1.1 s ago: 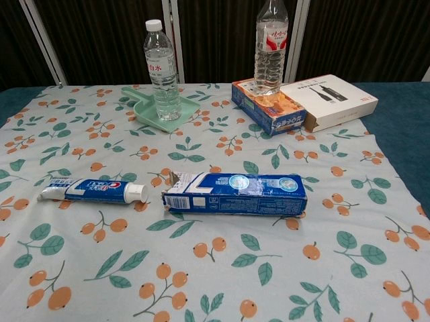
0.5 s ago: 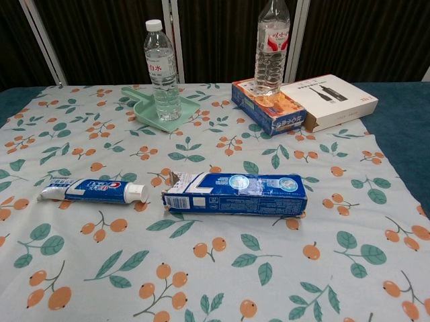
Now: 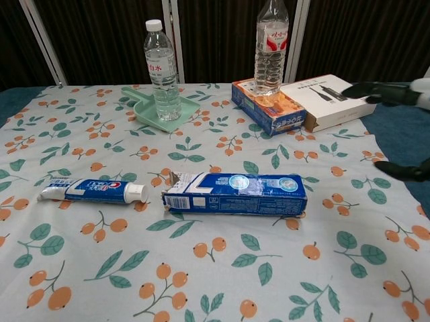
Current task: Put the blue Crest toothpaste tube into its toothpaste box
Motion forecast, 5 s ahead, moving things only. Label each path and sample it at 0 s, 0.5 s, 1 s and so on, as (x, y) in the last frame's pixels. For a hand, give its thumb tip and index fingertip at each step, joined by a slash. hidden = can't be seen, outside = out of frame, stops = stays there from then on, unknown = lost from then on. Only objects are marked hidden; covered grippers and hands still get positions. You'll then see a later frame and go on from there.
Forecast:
blue Crest toothpaste tube: (95, 191) (95, 191) (95, 191) (95, 191) (95, 191) (95, 191) (95, 191) (95, 191) (104, 157) (130, 86) (169, 19)
long blue toothpaste box: (234, 194) (234, 194) (234, 194) (236, 199) (283, 180) (348, 145) (366, 136) (372, 128) (374, 122) (365, 123) (351, 130)
left robot hand: outside outside outside outside outside outside (24, 185)/(52, 143) (62, 202)/(84, 171) (79, 167)/(85, 148) (100, 91)/(108, 75) (134, 15)/(147, 1)
right robot hand: (376, 164)/(343, 93) (273, 202)/(243, 141) (244, 216)/(222, 162) (230, 217)/(218, 175) (271, 190)/(264, 151) (334, 155)/(326, 111) (350, 146)/(343, 100) (354, 136)/(350, 89) (357, 129)/(354, 83) (350, 131)/(346, 84) (337, 140)/(332, 91)

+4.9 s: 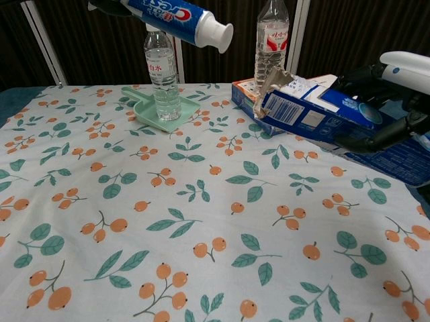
blue Crest toothpaste tube: (165, 16) (193, 39) (223, 50) (276, 52) (345, 44) hidden hidden hidden hidden hidden hidden
long blue toothpaste box: (349, 130) (358, 131) (365, 131) (375, 122) (382, 82) (414, 39) (415, 61) (389, 134) (357, 198) (341, 222) (341, 222)
left robot hand: (130, 13)/(143, 0) (158, 32)/(172, 9) (188, 42)/(204, 20) (244, 40)/(260, 19) (308, 15)/(324, 0) outside outside outside outside outside outside
right robot hand: (336, 140)/(331, 91) (343, 142)/(339, 93) (348, 140)/(347, 91) (361, 130)/(361, 79) (373, 86)/(389, 36) (399, 34)/(415, 0) outside (369, 172)/(363, 125) (346, 209)/(332, 154) (368, 211)/(348, 143) (429, 176)/(413, 106)

